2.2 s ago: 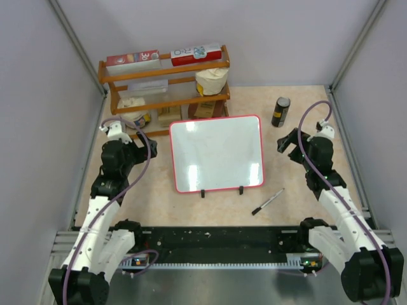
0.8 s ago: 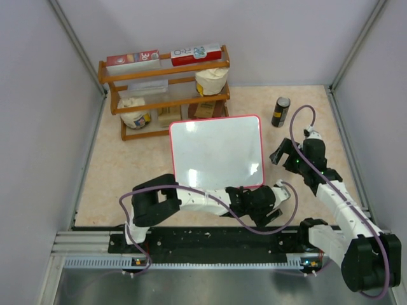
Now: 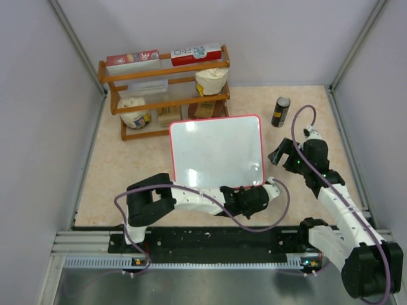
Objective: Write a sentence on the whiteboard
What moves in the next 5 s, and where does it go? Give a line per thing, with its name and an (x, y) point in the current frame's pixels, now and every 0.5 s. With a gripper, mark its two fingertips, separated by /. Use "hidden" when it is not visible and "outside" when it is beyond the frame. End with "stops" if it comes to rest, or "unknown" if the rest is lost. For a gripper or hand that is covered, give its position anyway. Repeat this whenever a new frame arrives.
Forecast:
white marker with black cap: hidden (234, 152) (225, 144) (222, 147) (223, 152) (223, 152) (220, 149) (202, 129) (198, 123) (196, 124) (204, 126)
robot's left gripper: (253, 205)/(253, 205) (232, 167)/(232, 167) (212, 155)/(212, 155) (215, 160)/(215, 160) (213, 155)/(226, 170) (228, 163)/(228, 163) (223, 151)/(223, 151) (205, 124)/(206, 124) (205, 121)/(205, 121) (204, 121)/(204, 122) (184, 118)/(202, 128)
robot's right gripper: (269, 156)/(288, 162) (264, 140)/(280, 142) (230, 148)/(238, 144) (224, 137)/(224, 137) (221, 142)/(221, 142) (221, 149)/(222, 149) (229, 140)/(239, 133) (218, 143)/(218, 137) (207, 140)/(203, 137) (202, 136)/(201, 136) (213, 132)/(213, 132)

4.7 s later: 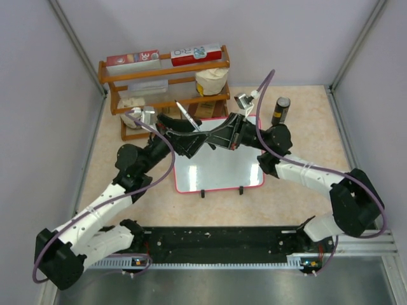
white marker with black cap: (195, 125) (212, 127) (219, 148) (223, 160) (222, 163) (222, 163) (218, 166) (222, 163) (229, 156) (236, 151) (238, 149)
robot's left gripper: (200, 120)/(209, 130) (185, 118)/(207, 134) (199, 134)/(209, 158) (207, 145)/(209, 155) (208, 159)/(208, 160) (209, 157)/(209, 158) (202, 162)/(203, 163) (209, 170)/(209, 171) (226, 154)/(226, 155) (235, 161)/(235, 162) (235, 160)/(236, 163)
robot's right gripper: (201, 137)/(200, 137) (216, 136)/(217, 135) (223, 159)/(223, 159) (225, 165)/(225, 165) (226, 165)/(227, 164) (224, 168)/(228, 164) (228, 164)/(236, 154) (240, 164)/(249, 147) (236, 175)/(237, 154) (230, 160)/(231, 149) (230, 152)/(230, 151)

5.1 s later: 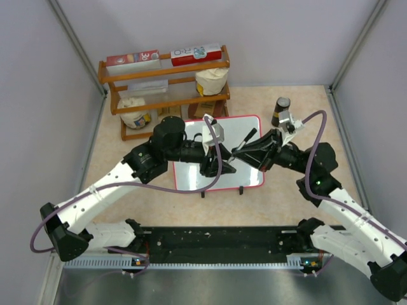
white marker with black cap: (239, 148) (245, 144) (237, 148) (240, 153) (244, 156) (245, 156) (245, 156) (243, 157) (249, 156) stops
robot's left gripper: (234, 158)/(236, 169) (234, 166)/(234, 166) (226, 167)/(226, 168) (226, 173)/(226, 174) (226, 175)/(226, 175) (226, 177)/(226, 177) (226, 171)/(226, 183) (210, 155)/(219, 166) (174, 156)/(186, 155) (167, 155)/(181, 153) (167, 157)/(181, 155)
robot's right gripper: (232, 151)/(232, 150) (236, 148)/(236, 147) (232, 168)/(234, 149) (229, 165)/(228, 153) (228, 167)/(227, 159) (229, 166)/(229, 162) (230, 163)/(230, 161) (236, 156)/(236, 155) (240, 157)/(241, 156) (240, 155)/(241, 154) (242, 154)/(243, 153)

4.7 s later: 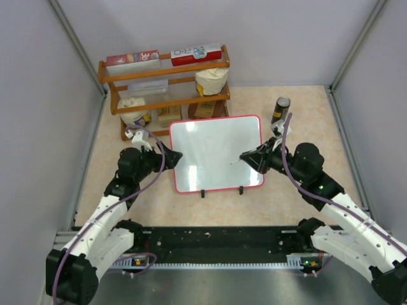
robot's left gripper: (167, 156)/(181, 153) (166, 157)/(180, 155) (166, 158)/(180, 156) (166, 159)/(180, 156) (165, 159)/(180, 157) (164, 159)/(179, 156) (170, 156)/(184, 154) (164, 148)/(176, 145) (179, 144)/(184, 144) (184, 148)/(184, 148) (184, 155)/(185, 155)

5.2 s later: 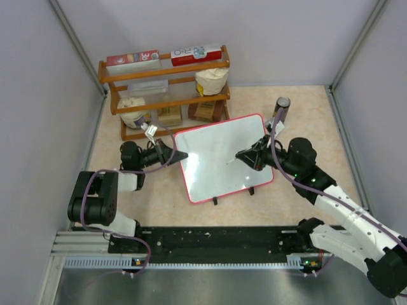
white marker with black cap: (245, 153) (241, 148) (232, 141) (222, 135) (217, 131) (216, 131) (215, 133) stops
robot's right gripper: (237, 154)/(238, 153) (233, 148)/(234, 147) (223, 142)/(224, 141) (211, 136)/(212, 135) (206, 130)/(208, 129) (207, 131)/(208, 130) (205, 131)/(206, 131) (203, 137)/(204, 136) (204, 139)/(206, 138) (207, 136)/(208, 135) (207, 136)/(208, 135)

